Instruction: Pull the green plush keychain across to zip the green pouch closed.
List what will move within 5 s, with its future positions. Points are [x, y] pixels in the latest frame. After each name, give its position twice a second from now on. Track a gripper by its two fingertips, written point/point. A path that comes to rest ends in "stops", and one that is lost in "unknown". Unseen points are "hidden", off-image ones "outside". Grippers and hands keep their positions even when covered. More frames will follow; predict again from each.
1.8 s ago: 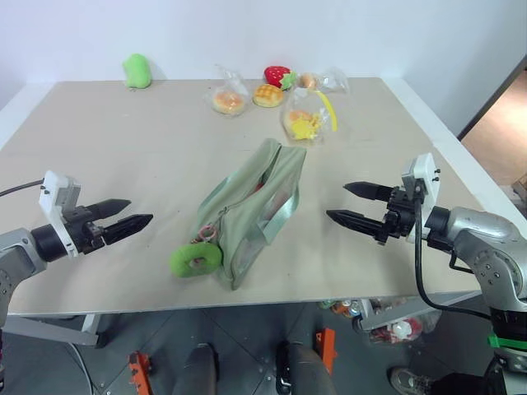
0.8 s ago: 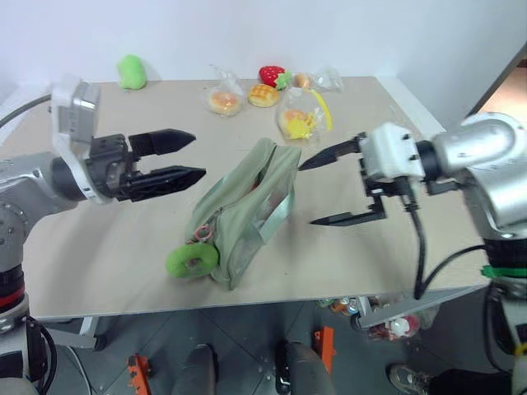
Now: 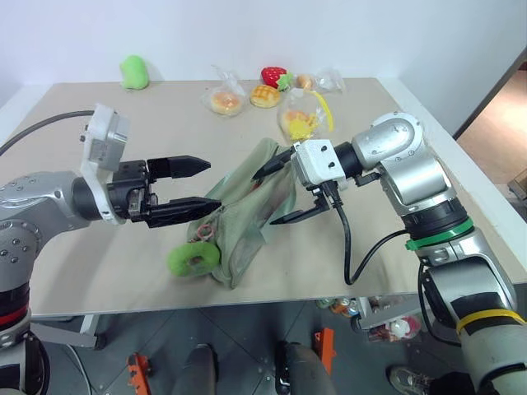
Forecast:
green pouch: [245, 210] [244, 200] [249, 174] [246, 172] [244, 172] [241, 173] [238, 174] [237, 174] stops
green plush ring keychain: [194, 258] [192, 237] [202, 165] [175, 156] [167, 153] [167, 156] [164, 158] [163, 158] stops
left gripper: [211, 165]/[222, 203] [197, 153]/[209, 187] [184, 140]/[200, 169] [166, 135]/[186, 165] [152, 137]/[173, 167] [159, 142]/[177, 169] [163, 144]/[179, 168] [164, 144]/[180, 168] [148, 145]/[163, 163] [136, 158]/[154, 167] [140, 171]/[161, 173]
right gripper: [252, 179]/[269, 223] [267, 183]/[264, 198] [281, 163]/[280, 169] [255, 159]/[253, 165] [243, 157]/[241, 163] [257, 111]/[254, 124] [300, 114]/[295, 132] [312, 147]/[305, 165] [299, 157]/[294, 166] [294, 163]/[292, 166] [295, 167]/[292, 171]

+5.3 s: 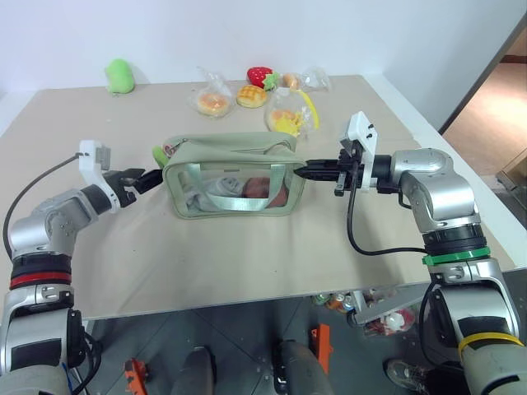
green plush ring keychain: [163, 158] [163, 156] [162, 153] [170, 143] [188, 111] [220, 123] [239, 134] stops
left gripper: [147, 170]/[166, 173] [159, 167]/[170, 170] [163, 164]/[168, 165] [168, 148]/[173, 150] [180, 101]/[184, 105] [193, 98]/[206, 115] [187, 93]/[210, 124] [151, 123]/[171, 149] [168, 165]/[190, 187] [173, 166]/[186, 177] [179, 170]/[183, 173]
right gripper: [296, 168]/[293, 171] [296, 169]/[294, 172] [296, 169]/[294, 172] [296, 168]/[294, 172] [296, 167]/[294, 170] [296, 167]/[294, 170] [296, 167]/[294, 170] [295, 167]/[292, 170] [295, 167]/[292, 170] [299, 163]/[291, 174] [302, 143]/[288, 165]

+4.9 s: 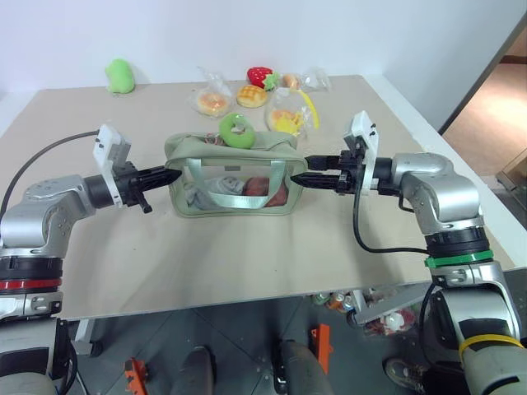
green plush ring keychain: [236, 132] [238, 131] [239, 132] [237, 132] [235, 133] [232, 136] [230, 147] [228, 164] [226, 168] [220, 171] [217, 172]
right gripper: [304, 159]/[290, 178] [297, 78]/[280, 113] [258, 63]/[253, 111] [247, 105]/[251, 144] [243, 116]/[248, 152] [232, 124]/[241, 157] [229, 131]/[236, 152] [236, 143]/[238, 147] [242, 152]/[245, 161] [239, 151]/[249, 177] [225, 155]/[243, 182]

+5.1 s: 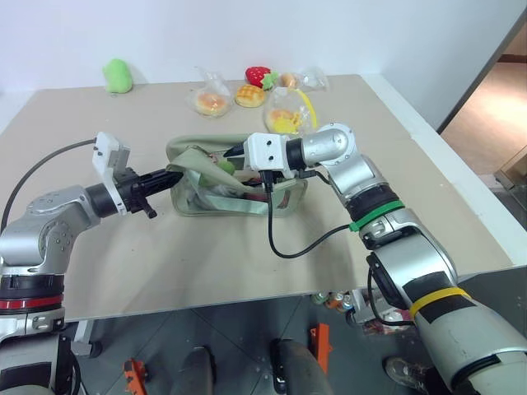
green pouch: [236, 175] [234, 176] [232, 175] [234, 172] [240, 174] [244, 174] [248, 175] [250, 176] [245, 179] [240, 181] [240, 181]
green plush ring keychain: [217, 172] [215, 174] hidden hidden [233, 142] [271, 147] [316, 155] [346, 171] [328, 198] hidden [315, 199]
left gripper: [179, 171]/[184, 174] [178, 173]/[182, 175] [175, 171]/[179, 174] [177, 171]/[181, 174] [179, 169]/[184, 171] [184, 168]/[188, 171] [187, 169]/[191, 172] [189, 171]/[193, 173] [185, 174]/[189, 177] [172, 185]/[181, 190] [156, 197]/[174, 205]
right gripper: [222, 156]/[241, 183] [212, 160]/[231, 184] [210, 160]/[219, 173] [212, 160]/[214, 165] [234, 126]/[234, 134] [271, 133]/[272, 141] [317, 146]/[318, 151] [345, 166]/[346, 170] [314, 197]/[314, 202] [315, 193]/[310, 205] [332, 182]/[320, 206]

